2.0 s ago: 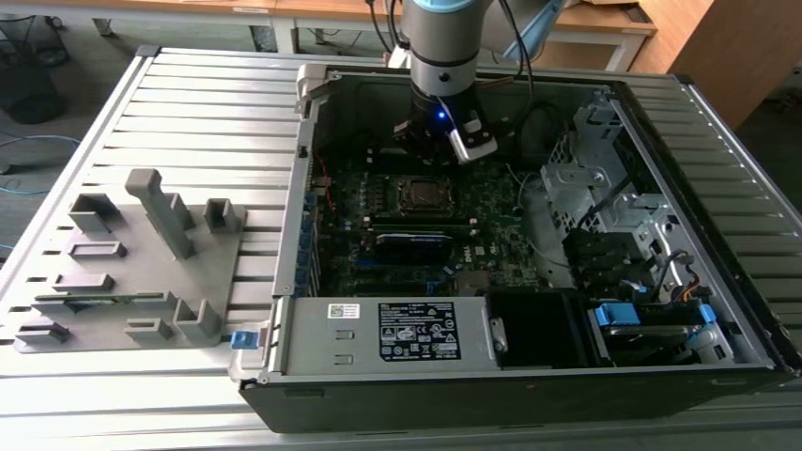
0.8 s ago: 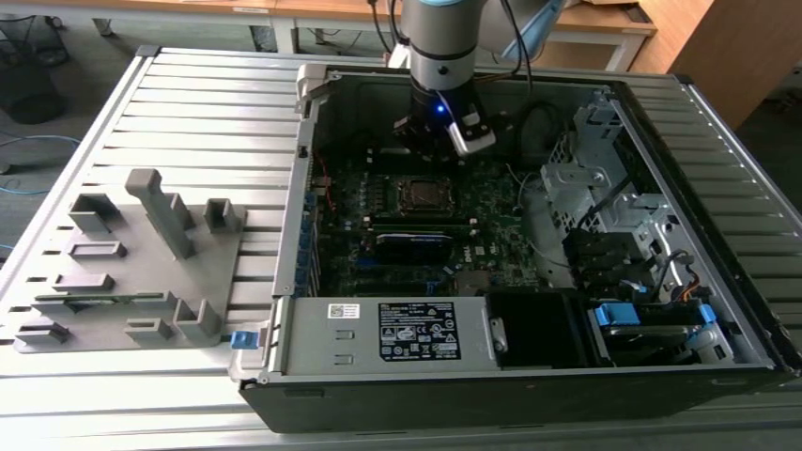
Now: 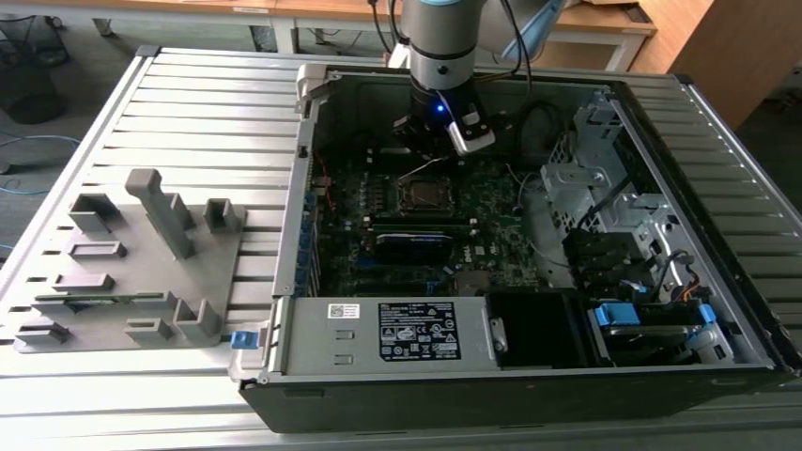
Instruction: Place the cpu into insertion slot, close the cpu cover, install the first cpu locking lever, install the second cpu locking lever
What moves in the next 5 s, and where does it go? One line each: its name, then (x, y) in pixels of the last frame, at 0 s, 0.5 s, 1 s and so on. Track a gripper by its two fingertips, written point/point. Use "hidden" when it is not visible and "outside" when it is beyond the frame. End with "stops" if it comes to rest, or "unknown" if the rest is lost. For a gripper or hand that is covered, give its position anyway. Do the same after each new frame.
gripper: (433, 178)/(433, 178) (434, 176)/(434, 176) (435, 171)/(435, 171) (436, 167)/(435, 167) (435, 165)/(435, 165) (430, 165)/(430, 165) stops

